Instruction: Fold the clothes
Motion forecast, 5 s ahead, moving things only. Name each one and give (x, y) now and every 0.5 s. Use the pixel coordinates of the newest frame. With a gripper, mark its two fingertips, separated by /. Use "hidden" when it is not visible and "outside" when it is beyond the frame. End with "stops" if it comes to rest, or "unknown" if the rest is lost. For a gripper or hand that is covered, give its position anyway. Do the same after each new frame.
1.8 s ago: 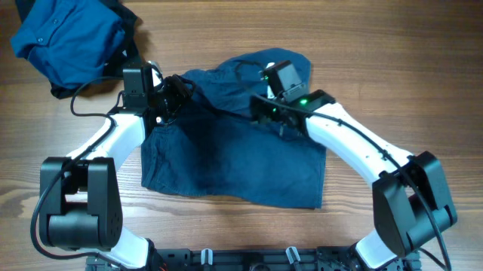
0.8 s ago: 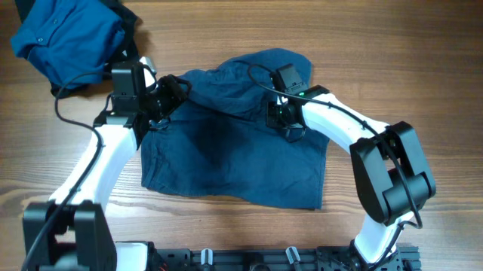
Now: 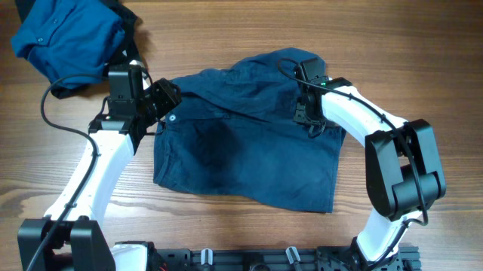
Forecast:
robot's left gripper: (163, 100)/(178, 89) (165, 85)/(180, 74) (155, 57)/(175, 44) (163, 61)/(183, 48) (154, 69)/(176, 54) (126, 83)/(149, 60) (127, 85)/(149, 62) stops
robot's right gripper: (309, 119)/(321, 121) (308, 119)/(324, 122) (262, 77)/(286, 80) (255, 90)/(271, 92) (219, 153)/(223, 152) (215, 173)/(215, 173) (218, 191)/(218, 191) (215, 208)/(215, 208) (212, 159)/(212, 159) (209, 173)/(210, 173) (209, 192)/(210, 192)

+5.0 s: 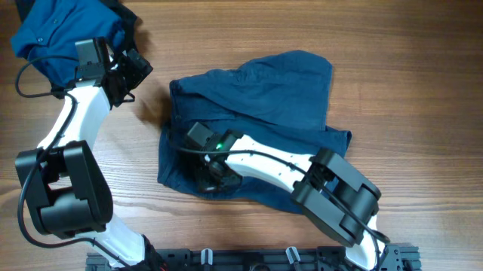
dark blue shorts: (257, 138) (257, 151) (257, 152) (257, 152) (257, 152) (257, 152) (258, 151) (256, 149) (254, 156) (254, 160) (253, 163)
robot's left gripper: (126, 87)/(149, 64) (126, 87)/(149, 64) (140, 99)/(163, 78) (159, 111)/(177, 86) (170, 119)/(185, 93) (174, 114)/(185, 92) (178, 102)/(183, 92) (178, 86)/(179, 86) (158, 73)/(159, 71) (151, 95)/(155, 80) (169, 111)/(175, 92)
robot's right gripper: (209, 190)/(209, 190) (222, 224)/(222, 223) (222, 205)/(230, 203) (228, 169)/(241, 167) (227, 169)/(240, 167) (224, 164)/(239, 161) (219, 182)/(229, 181) (222, 196)/(227, 196) (227, 225)/(229, 225) (229, 230)/(231, 230) (231, 235)/(232, 235)

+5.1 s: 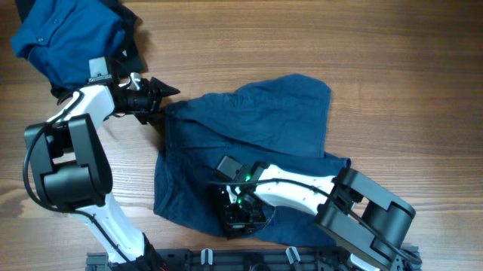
robot's left gripper: (172, 111)/(179, 92) (174, 100)/(179, 84) (181, 79)/(181, 79) (163, 111)/(170, 88) (173, 114)/(182, 92) (180, 113)/(187, 94) (182, 88)/(183, 87) (179, 73)/(179, 73) (163, 71)/(164, 70) (169, 103)/(175, 88) (176, 101)/(182, 87)

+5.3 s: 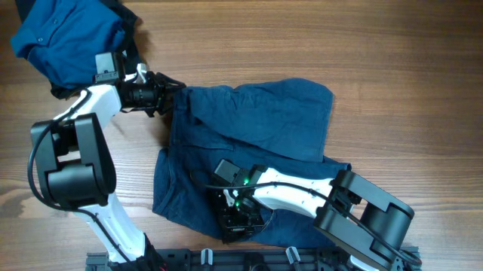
dark blue shorts: (251, 163) (250, 161) (250, 160) (247, 159) (231, 146) (209, 128) stops
robot's left gripper: (181, 98)/(186, 85) (182, 89)/(187, 78) (185, 80)/(185, 80) (162, 82)/(164, 74) (159, 74)/(160, 54) (132, 50)/(138, 30) (92, 72)/(112, 46) (120, 104)/(126, 98) (157, 141)/(157, 141) (174, 169)/(174, 169) (179, 182)/(179, 182)
robot's right gripper: (226, 242)/(230, 241) (226, 242)/(230, 241) (226, 242)/(231, 241) (226, 242)/(230, 241) (237, 228)/(240, 228) (263, 141)/(278, 142) (252, 139)/(266, 141) (264, 145)/(278, 145) (275, 152)/(275, 153) (275, 168)/(276, 168) (273, 174)/(273, 174)

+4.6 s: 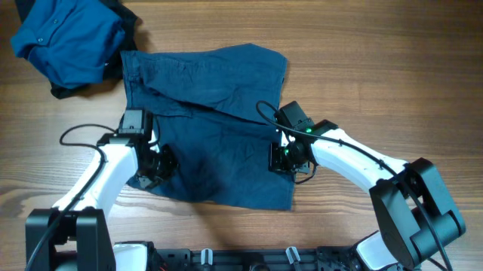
dark blue shorts: (205, 127) (205, 127) (217, 129) (232, 132) (240, 134) (241, 135) (241, 135) (242, 135) (243, 135) (244, 134) (247, 132)
robot's left gripper: (174, 174)/(174, 174) (182, 185)/(182, 185) (211, 197)/(211, 197) (246, 214)/(246, 214) (249, 217)/(249, 217) (216, 156)/(232, 153) (157, 120)/(179, 109) (178, 126)/(185, 123) (180, 126)/(182, 125) (180, 123)/(180, 123) (181, 118)/(181, 118)
robot's right gripper: (274, 169)/(274, 169) (274, 174)/(274, 174) (290, 173)/(290, 173) (308, 170)/(309, 170) (338, 177)/(339, 177) (339, 103)/(340, 104) (266, 75)/(269, 76) (273, 83)/(273, 83) (277, 88)/(277, 88) (304, 82)/(304, 82) (323, 84)/(323, 84)

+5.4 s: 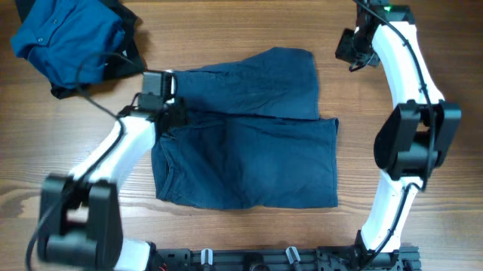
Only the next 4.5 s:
robot's left gripper: (175, 109)/(175, 109) (180, 99)/(180, 99) (189, 114)/(189, 114) (190, 117)/(190, 117) (191, 118)/(191, 118) (188, 123)/(188, 123) (185, 114)/(185, 114) (188, 81)/(196, 80) (196, 82)/(204, 81) (195, 81)/(200, 80)
robot's right gripper: (348, 58)/(348, 58) (255, 79)/(255, 79) (247, 85)/(248, 85) (261, 84)/(261, 84) (273, 75)/(274, 75) (298, 69)/(299, 69) (321, 69)/(321, 69) (314, 80)/(317, 81) (295, 118)/(295, 118) (292, 116)/(293, 116)

